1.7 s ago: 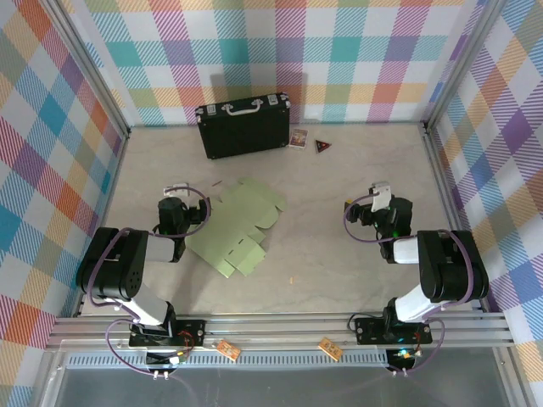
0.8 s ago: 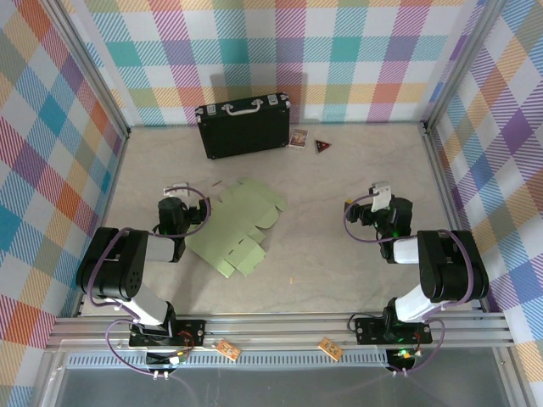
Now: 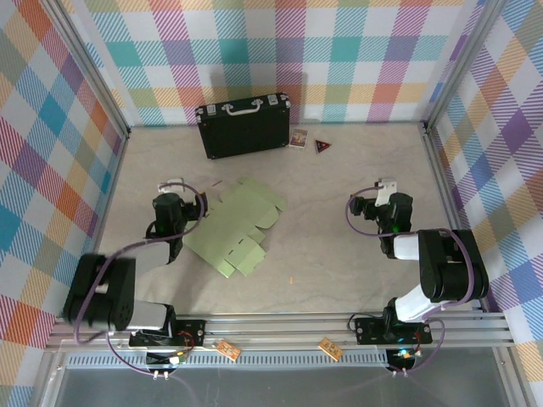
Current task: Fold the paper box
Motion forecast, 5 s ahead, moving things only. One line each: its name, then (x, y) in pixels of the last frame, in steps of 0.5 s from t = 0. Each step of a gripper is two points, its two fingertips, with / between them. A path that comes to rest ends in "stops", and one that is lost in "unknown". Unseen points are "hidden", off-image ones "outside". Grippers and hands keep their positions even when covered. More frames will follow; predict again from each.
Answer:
robot's left gripper: (169, 197)/(198, 194) (150, 186)/(178, 171) (127, 226)/(159, 215) (105, 248)/(134, 230) (99, 253)/(127, 233) (98, 255)/(126, 235) (98, 255)/(126, 235) (100, 256)/(128, 236) (101, 256)/(129, 236) (156, 241)/(177, 225) (186, 259)/(202, 243)
robot's right gripper: (356, 194)/(383, 193) (368, 175)/(396, 178) (285, 203)/(307, 195) (238, 262)/(252, 239) (213, 269)/(222, 245) (206, 272)/(213, 249) (212, 266)/(216, 246) (215, 254)/(216, 251) (217, 249)/(217, 248) (249, 234)/(257, 224) (251, 227)/(257, 223)

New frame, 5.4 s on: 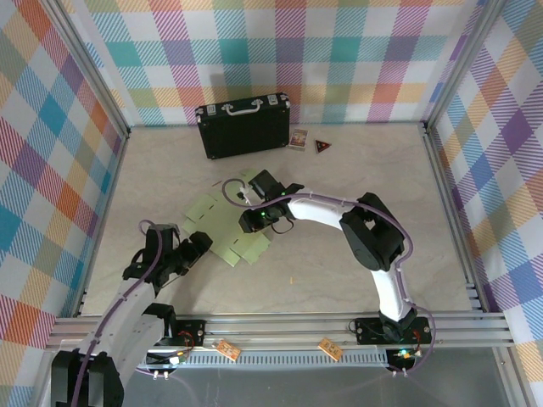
green paper box blank: (237, 216) (236, 217) (235, 218) (235, 218) (239, 211) (242, 209) (234, 205) (189, 189) (157, 194) (212, 209) (255, 220)
robot's left gripper: (195, 257)/(209, 242) (200, 256)/(214, 241) (204, 253)/(218, 238) (206, 252)/(220, 239) (215, 232)/(227, 221) (218, 226)/(226, 219) (220, 227)/(220, 227) (170, 188)/(170, 188) (172, 200)/(172, 200) (267, 215)/(267, 215) (276, 212)/(297, 219)
robot's right gripper: (243, 228)/(248, 225) (243, 230)/(247, 228) (242, 229)/(246, 228) (242, 230)/(246, 229) (242, 230)/(246, 229) (243, 229)/(247, 228) (245, 231)/(248, 230) (271, 202)/(284, 196) (313, 211)/(331, 209) (322, 208)/(343, 209) (337, 208)/(357, 214)

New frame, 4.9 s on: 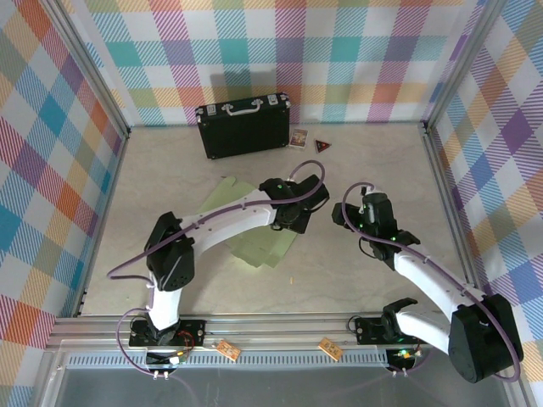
robot's left gripper: (277, 214)/(297, 221) (236, 215)/(254, 215) (245, 233)/(258, 232) (250, 240)/(253, 240) (255, 237)/(256, 237) stops
robot's right gripper: (338, 208)/(357, 213) (317, 216)/(332, 219) (303, 205)/(314, 208) (300, 206)/(310, 208) (292, 209)/(301, 210) (290, 207)/(303, 207) (289, 203)/(301, 203) (285, 205)/(295, 205) (289, 216)/(300, 216) (289, 218)/(299, 218) (306, 203)/(317, 206)

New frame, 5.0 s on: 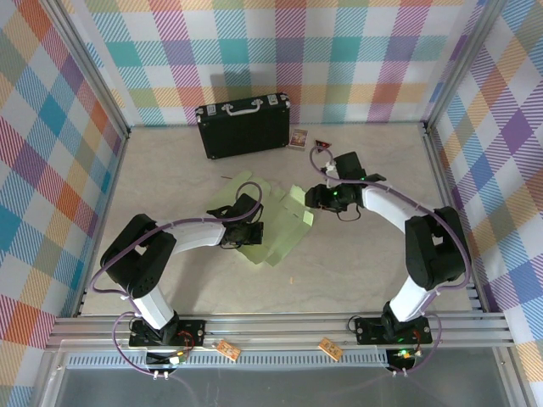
robot's left gripper: (255, 237)/(255, 237) (255, 237)/(255, 237) (255, 237)/(255, 237) (255, 237)/(255, 237) (255, 237)/(255, 237) (255, 237)/(255, 237) (255, 237)/(255, 237) (255, 237)/(255, 237) (255, 238)/(258, 238) (246, 212)/(249, 211) (241, 215)/(241, 215)
robot's right gripper: (306, 203)/(317, 205) (296, 212)/(305, 215) (291, 222)/(299, 224) (293, 231)/(300, 232) (296, 229)/(302, 230) (300, 232)/(306, 234) (301, 232)/(306, 233) (281, 239)/(291, 235) (280, 255)/(293, 247) (278, 257)/(292, 245) (266, 273)/(281, 255)

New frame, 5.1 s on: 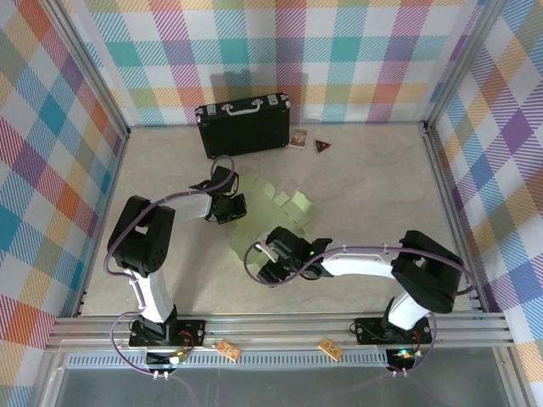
green paper box blank: (261, 218) (262, 217) (262, 215) (262, 212) (261, 209) (261, 209) (259, 207) (256, 204) (255, 202) stops
robot's right gripper: (262, 274)/(277, 254) (262, 270)/(278, 250) (272, 256)/(290, 241) (282, 241)/(301, 230) (288, 242)/(306, 233) (293, 242)/(309, 232) (295, 233)/(310, 225) (299, 227)/(314, 222) (298, 219)/(312, 215) (301, 214)/(315, 211) (297, 203)/(312, 201)

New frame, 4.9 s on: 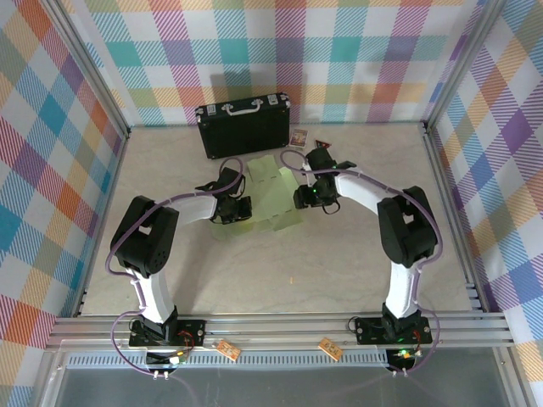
green paper box blank: (255, 199) (255, 199) (253, 220) (249, 228) (252, 224) (254, 223) (255, 222) (254, 224) stops
robot's left gripper: (247, 216)/(247, 216) (249, 216)/(249, 216) (245, 237)/(245, 237) (245, 227)/(245, 227) (261, 229)/(261, 229) stops
robot's right gripper: (299, 205)/(313, 203) (295, 198)/(309, 196) (298, 206)/(314, 205) (314, 235)/(321, 234) (307, 242)/(307, 242) (294, 216)/(295, 216) (316, 255)/(316, 255) (302, 224)/(302, 224) (299, 217)/(299, 217) (297, 210)/(302, 209) (319, 219)/(328, 219)

